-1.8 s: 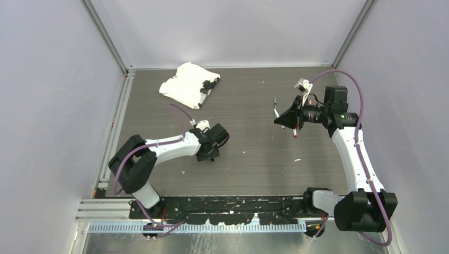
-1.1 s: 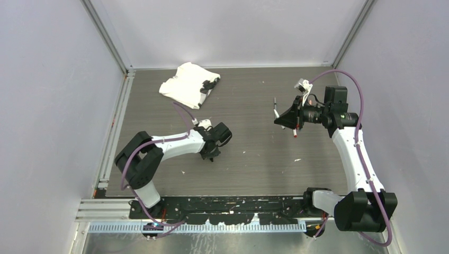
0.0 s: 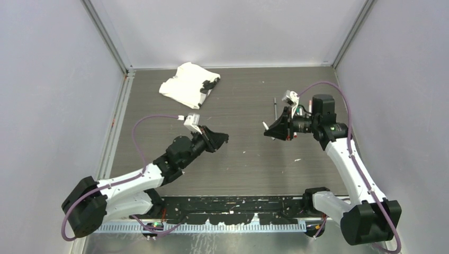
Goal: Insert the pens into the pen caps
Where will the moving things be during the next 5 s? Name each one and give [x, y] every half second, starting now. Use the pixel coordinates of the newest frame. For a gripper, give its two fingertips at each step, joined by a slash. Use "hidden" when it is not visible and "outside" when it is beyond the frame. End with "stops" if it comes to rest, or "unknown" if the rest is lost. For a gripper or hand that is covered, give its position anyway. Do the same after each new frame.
black pen cap: [227, 141] [237, 126] [246, 121] [246, 120] [246, 120] [247, 120] [248, 121] [247, 121] [248, 124] stops
white marker pen: [269, 131] [254, 134] [253, 131] [253, 132] [252, 132] [252, 132] [252, 132] [252, 132] [252, 134] stops
robot's left gripper: [225, 133]/[227, 134] [234, 118]/[236, 119] [243, 114]/[245, 115] [242, 112]/[243, 113] [243, 112]/[244, 113] [243, 112]/[245, 113] [244, 113]/[245, 114] [244, 114]/[245, 115] [246, 117]/[247, 118] [244, 122]/[246, 124] [232, 122]/[240, 127]
robot's right gripper: [264, 133]/[265, 131] [250, 137]/[251, 135] [248, 133]/[248, 131] [248, 134]/[248, 132] [248, 134]/[248, 132] [247, 134]/[247, 133] [248, 134]/[248, 133] [248, 134]/[248, 132] [248, 135]/[248, 133] stops

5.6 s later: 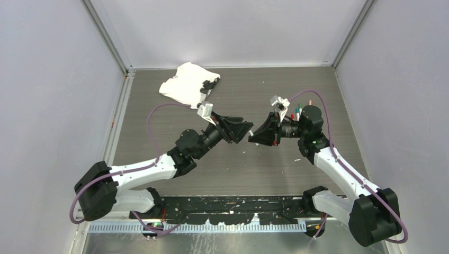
black pen cap: [249, 128] [249, 128] [251, 130] [253, 135] [255, 141] [256, 137] [259, 135] [268, 120] hidden [284, 119] [284, 119]
white marker pen: [253, 137] [253, 137] [254, 139] [257, 144] [260, 150] [262, 145] [265, 143] [273, 130] [285, 127] stops
robot's left gripper: [243, 118]/[252, 122] [248, 119]/[252, 121] [252, 123]/[253, 124] [256, 130]/[257, 131] [260, 137]/[261, 137] [253, 147]/[259, 153] [232, 151]/[240, 164] [220, 154]/[233, 165] [217, 156]/[229, 166] [216, 158]/[227, 167] [208, 144]/[225, 154]
robot's right gripper: [249, 139]/[249, 137] [249, 139]/[249, 137] [249, 139]/[249, 137] [253, 144]/[253, 143] [255, 150]/[255, 148] [256, 146]/[256, 144] [260, 147]/[260, 145] [265, 133]/[267, 131] [285, 128]/[287, 128] [286, 126]/[293, 126] [288, 109]/[305, 104]

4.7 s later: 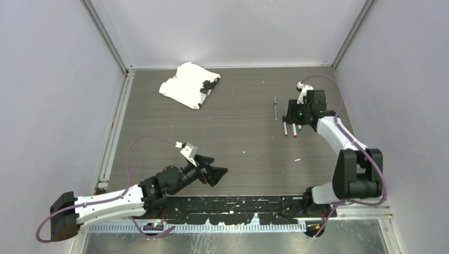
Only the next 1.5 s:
robot's left gripper: [214, 158]/[227, 168] [187, 115]/[205, 117] [171, 97]/[186, 94] [164, 101]/[181, 104]
robot's right gripper: [286, 120]/[295, 120] [294, 106]/[315, 99] [309, 76]/[335, 72] [311, 79]/[336, 77]

